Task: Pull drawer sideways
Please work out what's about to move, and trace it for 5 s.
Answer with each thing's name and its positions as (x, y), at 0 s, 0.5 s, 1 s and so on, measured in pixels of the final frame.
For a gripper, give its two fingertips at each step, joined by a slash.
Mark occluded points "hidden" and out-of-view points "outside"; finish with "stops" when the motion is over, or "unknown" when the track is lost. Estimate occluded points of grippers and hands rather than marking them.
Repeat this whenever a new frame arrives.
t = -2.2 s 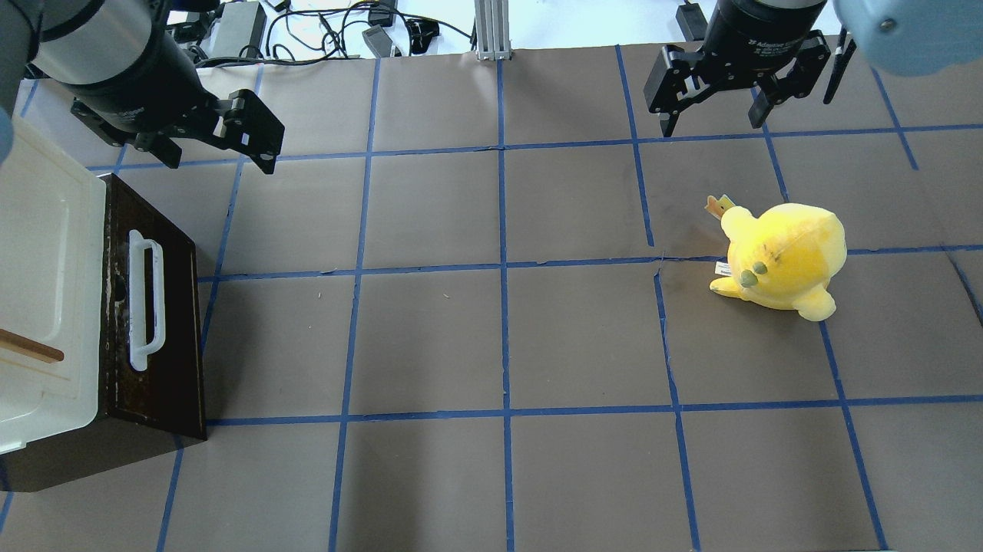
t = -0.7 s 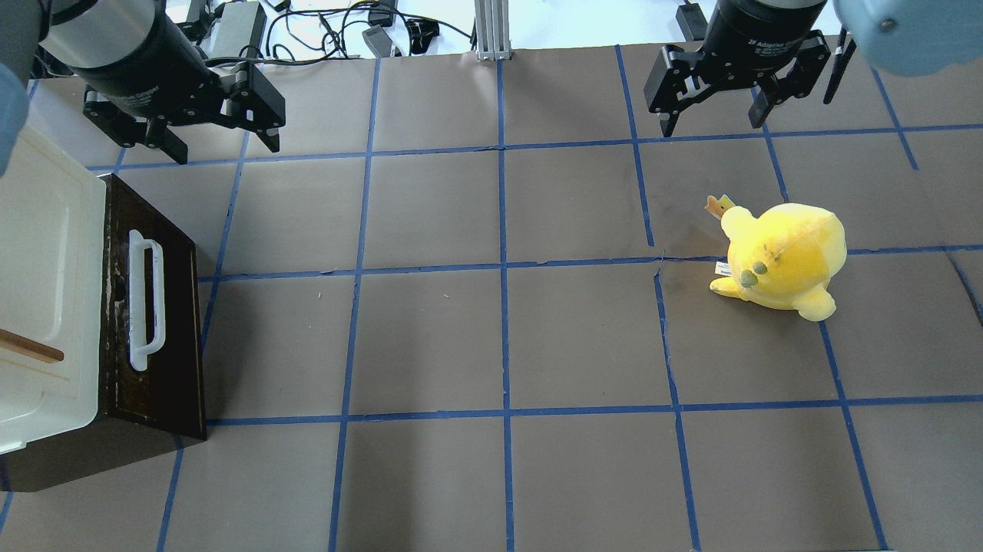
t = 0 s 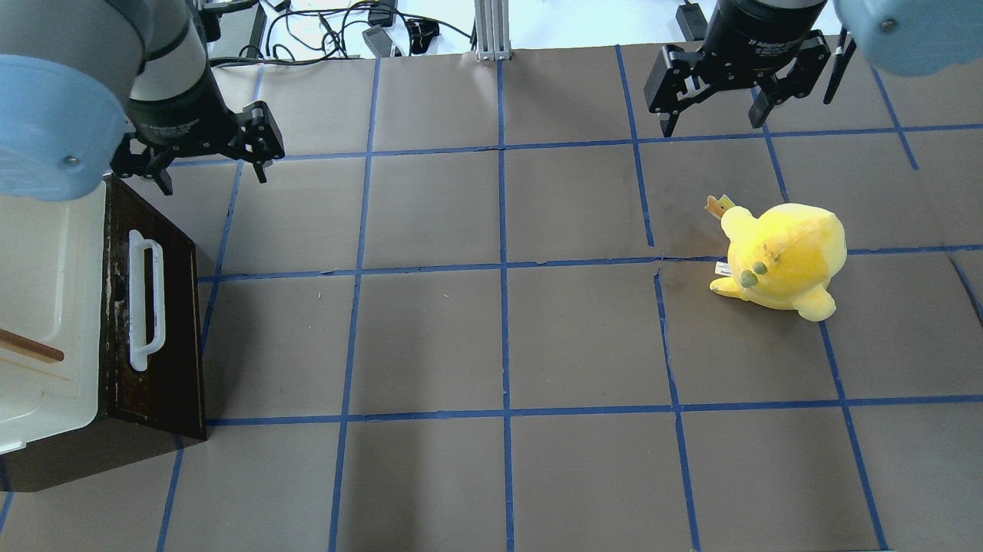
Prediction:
robot's left gripper: (175, 188)/(260, 175) (175, 231)/(252, 235) (174, 261)/(239, 276) (150, 260)/(205, 289) (141, 251)/(191, 287) (141, 259)/(190, 295) (127, 264)/(175, 298) (128, 269)/(166, 295) (132, 271)/(164, 293) (137, 274)/(160, 289) (140, 275)/(158, 288)

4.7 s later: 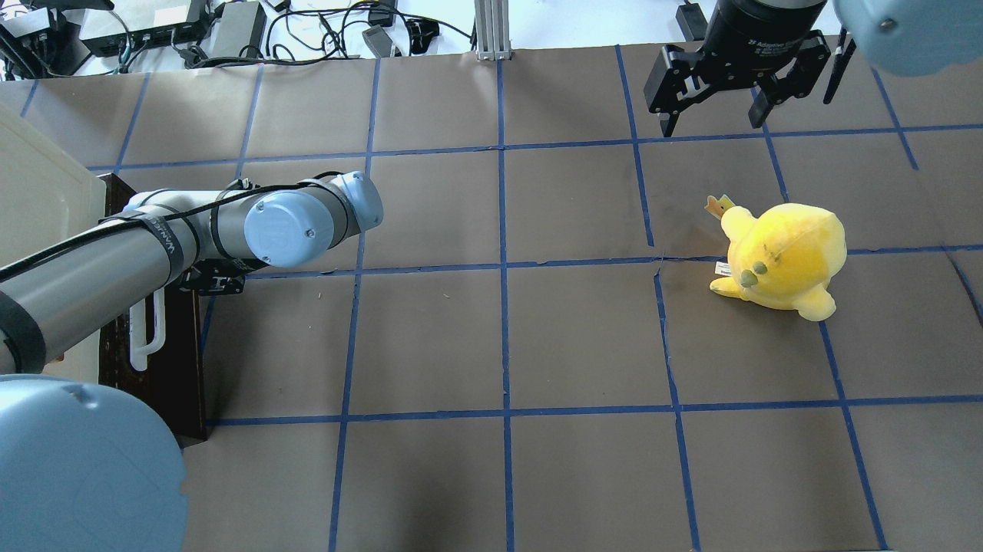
dark wooden drawer with white handle: (104, 310) (104, 310) (107, 309) (112, 308) (123, 306) (135, 304) (146, 301) (156, 299) (163, 297) (170, 296) (177, 294)
robot's left gripper: (138, 274)/(160, 289) (141, 276)/(158, 287) (145, 274)/(158, 283) (153, 272)/(166, 281) (168, 268)/(180, 277) (187, 263)/(199, 272) (200, 261)/(212, 268) (207, 255)/(219, 263) (218, 255)/(230, 263) (226, 254)/(237, 262) (229, 250)/(249, 263)

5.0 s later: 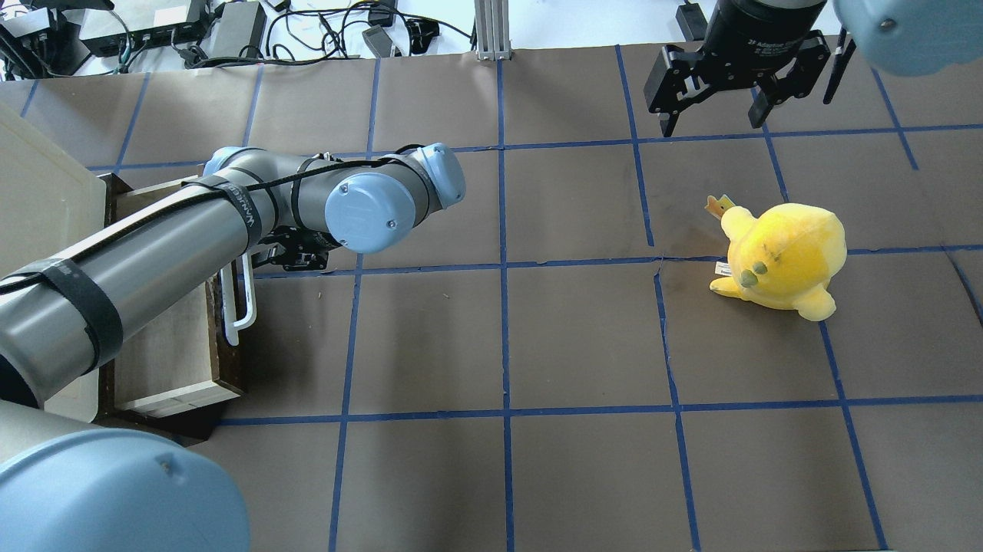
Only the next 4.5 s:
robot's left gripper: (230, 251)/(247, 262) (223, 233)/(270, 267) (249, 216)/(312, 241) (247, 191)/(325, 210) (206, 170)/(290, 185) (199, 167)/(275, 177) stops

